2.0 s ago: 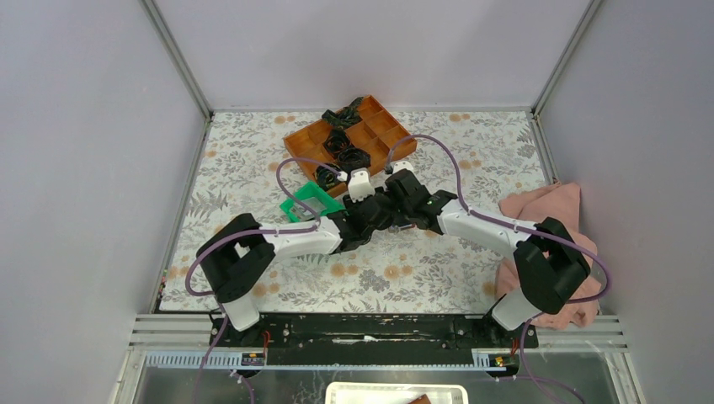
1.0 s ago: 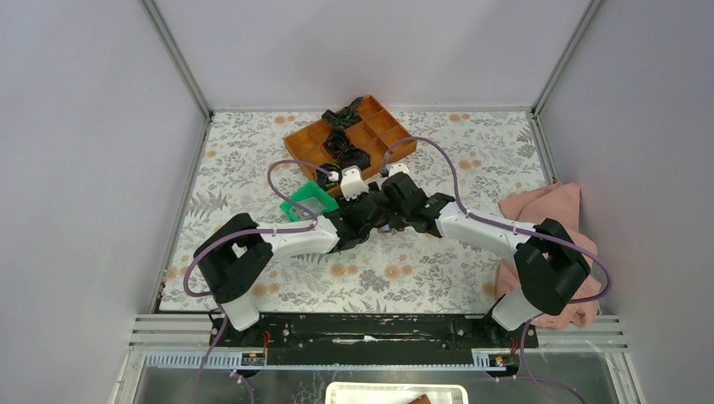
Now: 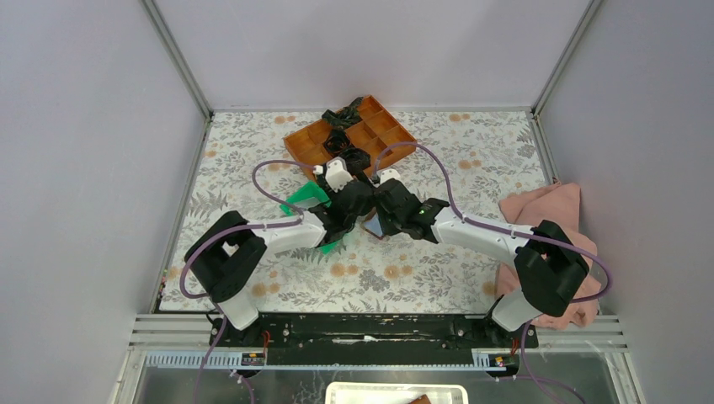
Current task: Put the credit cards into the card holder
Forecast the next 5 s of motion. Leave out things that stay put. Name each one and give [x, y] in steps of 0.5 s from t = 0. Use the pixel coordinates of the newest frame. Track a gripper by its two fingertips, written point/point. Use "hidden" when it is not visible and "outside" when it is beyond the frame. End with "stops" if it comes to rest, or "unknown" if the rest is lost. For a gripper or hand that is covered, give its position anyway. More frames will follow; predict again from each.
brown leather card holder: [377, 223] [374, 222] [374, 222] [373, 215] [373, 209] [374, 209] [374, 209] [375, 209] [375, 209] [382, 208] [389, 208]
robot's left gripper: [357, 196]/[375, 187] [359, 197]/[377, 188] [356, 201]/[374, 193] [358, 208]/[376, 201] [359, 209]/[376, 201] [355, 209]/[372, 201] [356, 207]/[373, 200] [358, 206]/[374, 199] [358, 214]/[377, 208] [362, 214]/[381, 209] [375, 213]/[393, 209]
robot's right gripper: [384, 223]/[384, 223] [383, 222]/[383, 222] [383, 220]/[383, 220] [387, 206]/[387, 206] [385, 204]/[385, 204] [388, 203]/[388, 203] [388, 203]/[388, 203] [388, 203]/[388, 203] [391, 204]/[391, 204] [394, 204]/[394, 204] [403, 204]/[403, 204]

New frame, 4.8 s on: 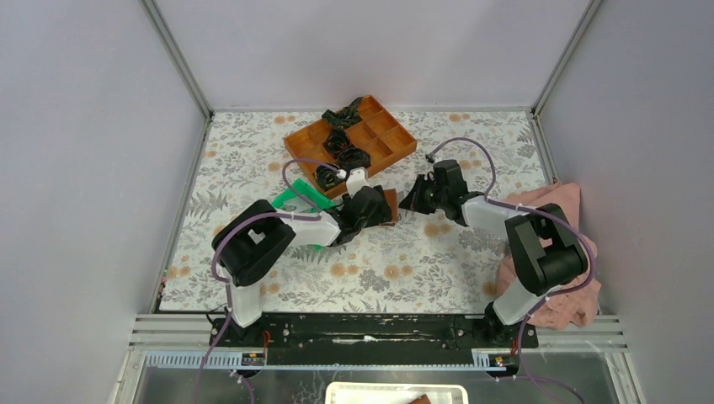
brown leather card holder: [386, 208] [392, 209] [393, 212] [392, 213] [398, 211] [399, 213] [395, 214] [394, 211] [396, 211] [404, 209] [405, 211]
grey credit card: [402, 212] [408, 213] [408, 216] [406, 216] [410, 215] [412, 216] [410, 219] [410, 216] [413, 217] [422, 215] [424, 220]
robot's left gripper: [371, 213]/[390, 208] [380, 215]/[398, 212] [381, 218]/[398, 214] [378, 221]/[395, 215] [387, 217]/[403, 212] [389, 221]/[404, 217] [383, 222]/[398, 218] [382, 218]/[397, 214] [387, 216]/[401, 212] stops
robot's right gripper: [400, 204]/[400, 204] [408, 206]/[408, 206] [409, 208]/[409, 208] [405, 209]/[405, 209] [409, 207]/[409, 207] [409, 210]/[409, 210] [410, 212]/[410, 212] [412, 206]/[412, 206] [412, 210]/[412, 210] [426, 205]/[426, 205] [425, 212]/[425, 212]

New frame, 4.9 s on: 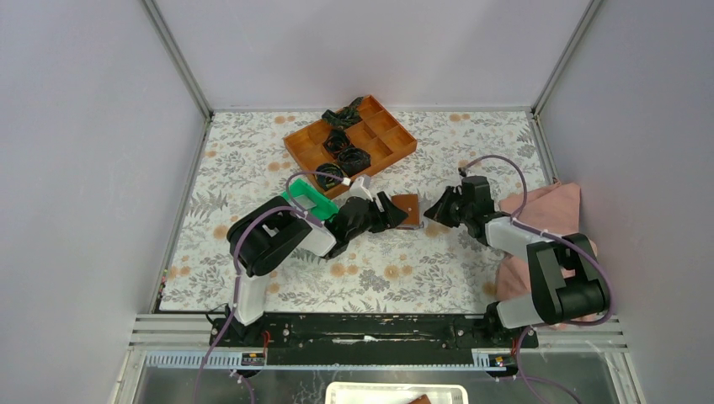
robot's left gripper: [391, 214]/[406, 210] [387, 215]/[402, 211] [383, 215]/[398, 212] [380, 214]/[397, 212] [380, 216]/[400, 220] [384, 220]/[404, 230] [380, 214]/[400, 224] [382, 215]/[402, 225] [384, 213]/[404, 223] [386, 213]/[401, 220] [385, 211]/[395, 214]

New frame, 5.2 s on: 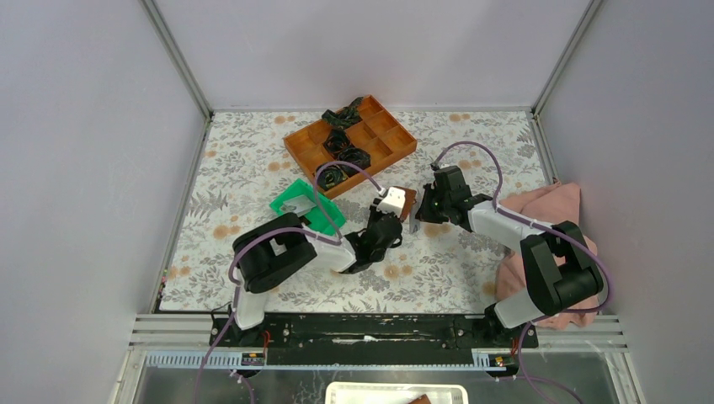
brown leather card holder: [402, 204] [404, 202] [406, 200] [408, 198] [407, 197] [406, 196] [406, 194] [403, 192] [398, 190] [392, 190] [392, 191]
grey credit card: [414, 219] [417, 214] [421, 210] [424, 206] [423, 204] [422, 202] [421, 201] [418, 199] [413, 198] stops
robot's left gripper: [382, 206]/[390, 208] [379, 205]/[392, 207] [375, 201]/[390, 204] [380, 198]/[395, 200] [380, 199]/[394, 200] [378, 198]/[392, 200] [377, 198]/[391, 200] [377, 198]/[391, 199] [375, 198]/[389, 199] [367, 199]/[381, 198] [363, 197]/[372, 193]
robot's right gripper: [417, 215]/[417, 215] [418, 213]/[418, 213] [425, 209]/[425, 209] [426, 204]/[426, 204] [424, 200]/[424, 200] [423, 196]/[423, 196] [422, 192]/[422, 192] [420, 192]/[420, 192] [413, 189]/[413, 189] stops

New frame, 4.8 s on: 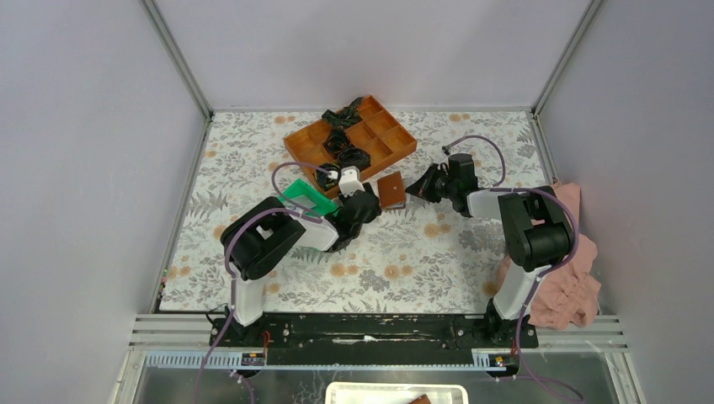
brown leather card holder: [392, 191] [392, 191] [389, 191] [389, 191] [393, 193] [400, 198] [403, 199] [406, 199] [392, 202] [383, 204] [380, 204]
robot's left gripper: [363, 198]/[375, 195] [369, 192]/[371, 191] [370, 194]/[371, 193] [373, 191]/[373, 191] [380, 194]/[380, 194] [392, 202]/[392, 202] [394, 203]/[394, 203] [396, 203]/[397, 203] [390, 212]/[392, 212] [375, 225]/[379, 225] [373, 209]/[376, 209]
robot's right gripper: [407, 189]/[407, 189] [407, 189]/[407, 189] [403, 190]/[403, 190] [401, 192]/[401, 192] [399, 192]/[399, 192] [401, 193]/[401, 193] [400, 202]/[400, 202] [398, 202]/[398, 202] [392, 203]/[392, 203] [385, 204]/[385, 204] [384, 205]/[384, 205]

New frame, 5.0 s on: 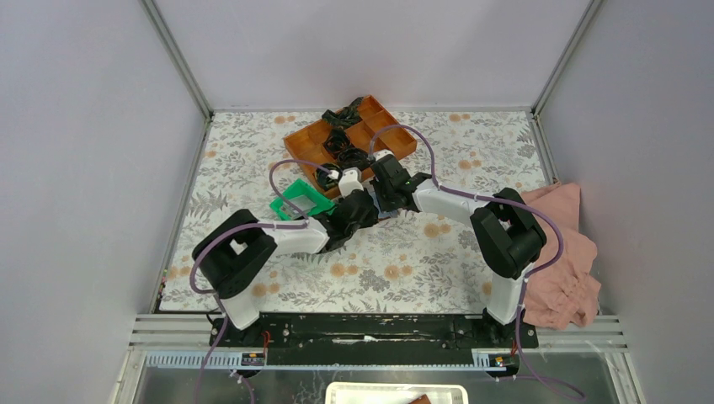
brown leather card holder: [380, 204] [380, 204] [380, 204] [380, 204] [381, 204] [384, 201] [391, 197] stops
robot's right gripper: [384, 205]/[384, 205] [384, 205]/[384, 205] [385, 204]/[385, 204] [385, 202]/[385, 202] [394, 200]/[394, 200] [397, 198]/[397, 198] [400, 195]/[400, 195] [401, 193]/[401, 193] stops

